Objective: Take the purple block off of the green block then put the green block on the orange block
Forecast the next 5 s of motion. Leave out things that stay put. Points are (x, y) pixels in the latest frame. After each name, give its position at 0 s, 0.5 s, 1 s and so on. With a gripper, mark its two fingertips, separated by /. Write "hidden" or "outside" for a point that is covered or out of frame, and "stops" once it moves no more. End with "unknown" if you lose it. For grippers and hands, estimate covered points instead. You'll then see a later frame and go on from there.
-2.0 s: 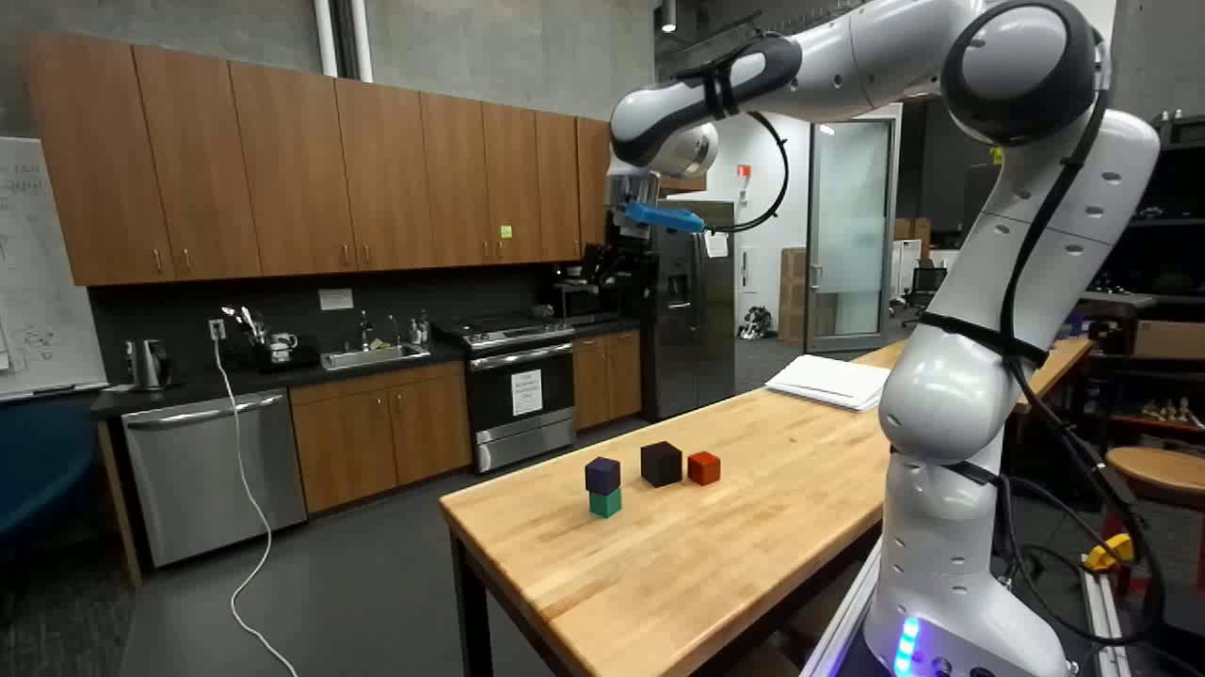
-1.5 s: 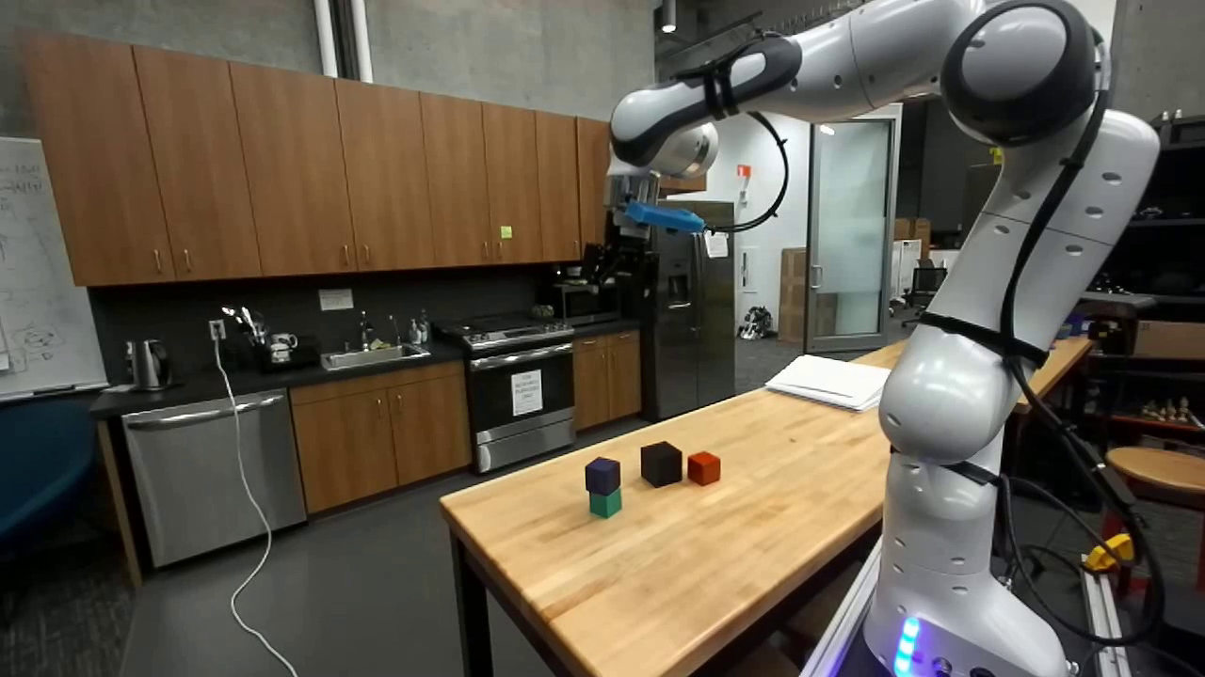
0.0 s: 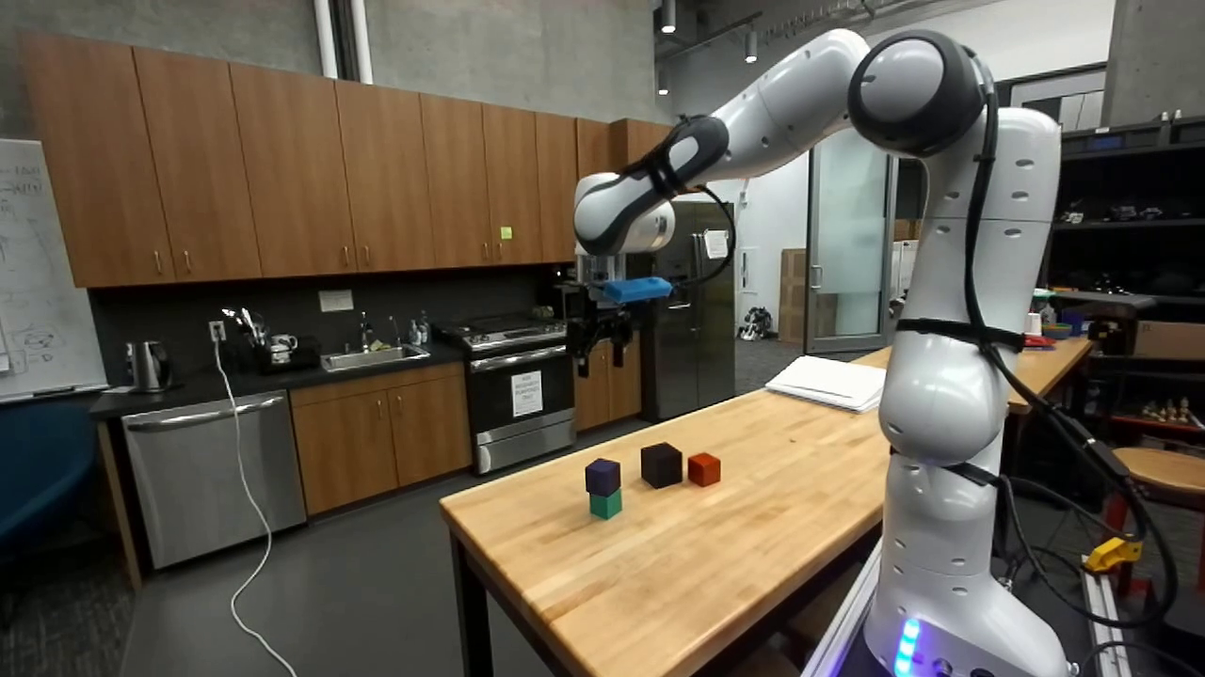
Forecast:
purple block: (602, 476) (602, 476) (602, 476) (602, 476) (602, 476) (602, 476) (602, 476) (590, 474) (571, 469) (555, 471) (555, 477)
gripper: (618, 367)/(586, 377) (621, 399)/(591, 411) (624, 423)/(595, 438) (621, 439)/(593, 455) (618, 453)/(592, 470) (619, 464)/(594, 482) (616, 478)/(598, 492) (604, 475)/(590, 486) (587, 472)/(572, 483) (565, 471)/(551, 482) (566, 481)/(552, 492)

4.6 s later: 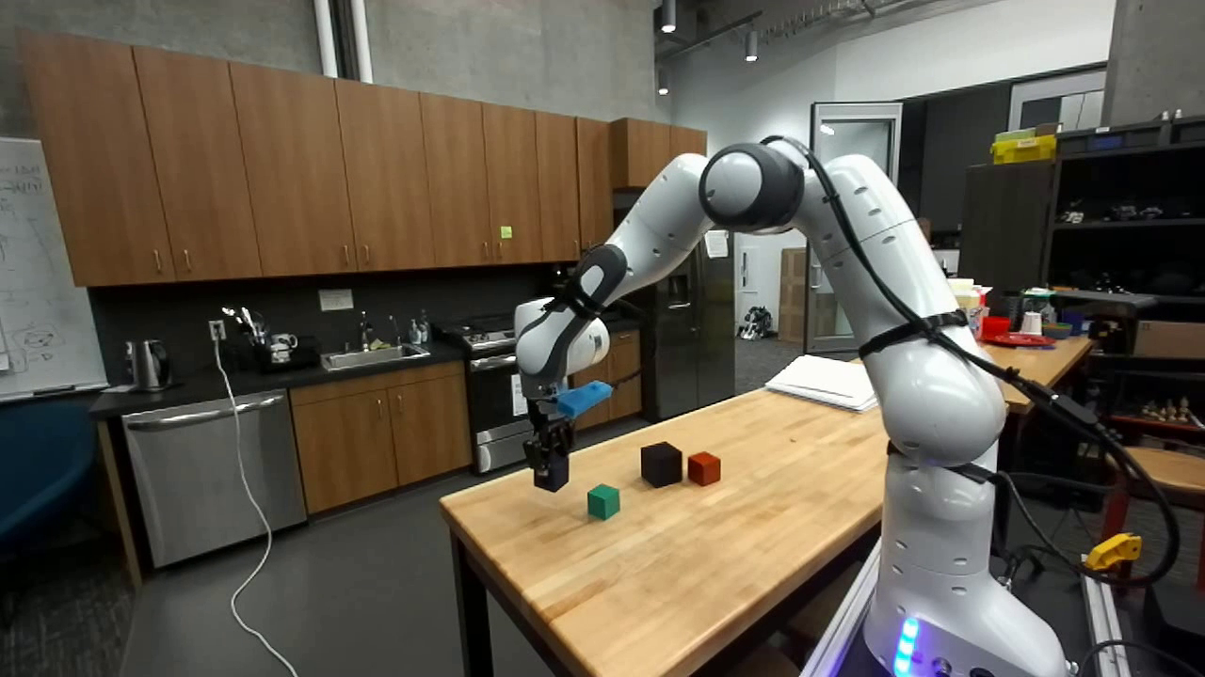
green block: (604, 502) (604, 502) (604, 502) (604, 502) (604, 502) (604, 502) (604, 502) (604, 502) (602, 501) (598, 491) (623, 461)
gripper: (565, 473)/(550, 484) (566, 481)/(553, 493) (574, 462)/(554, 477) (588, 443)/(563, 460) (611, 458)/(586, 475) (623, 476)/(597, 494) (622, 485)/(597, 504) (622, 491)/(597, 509) (616, 499)/(597, 514) (609, 484)/(595, 493) (622, 440)/(606, 448)

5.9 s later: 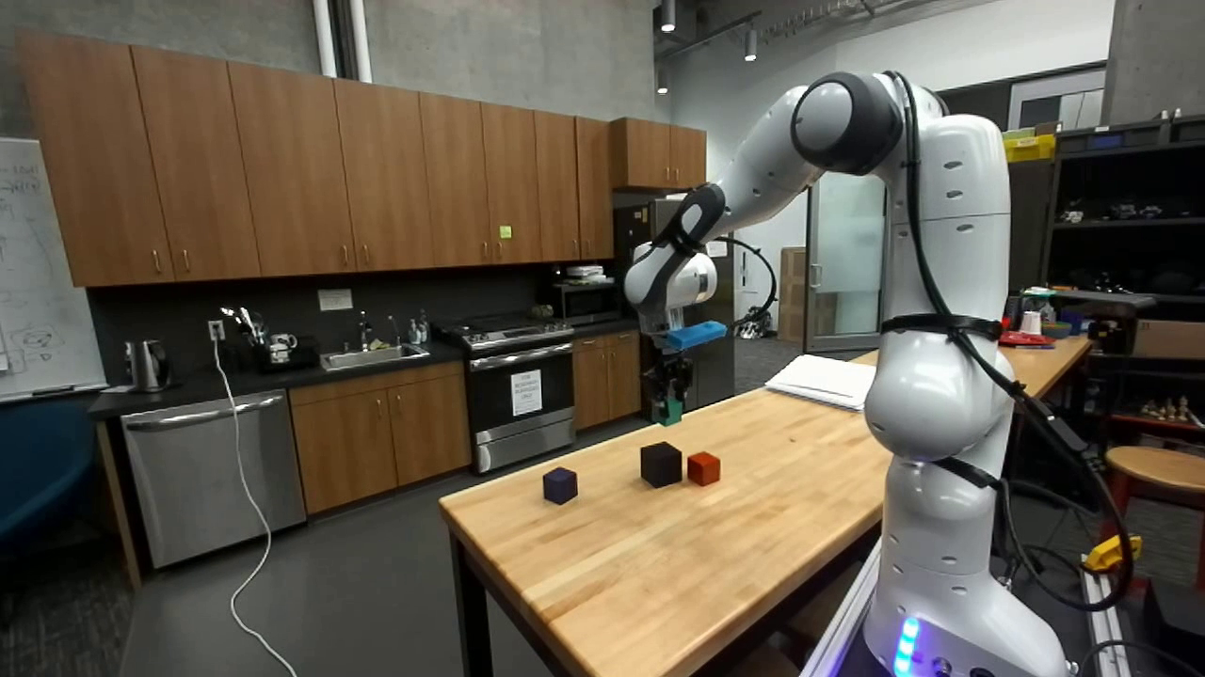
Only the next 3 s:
green block: (666, 410) (682, 422) (699, 433) (704, 441) stops
gripper: (681, 411)/(667, 417) (696, 420)/(683, 427) (712, 431)/(699, 438) (719, 438)/(707, 445) (718, 442)/(706, 450) (717, 436)/(699, 447) (709, 413)/(686, 426)

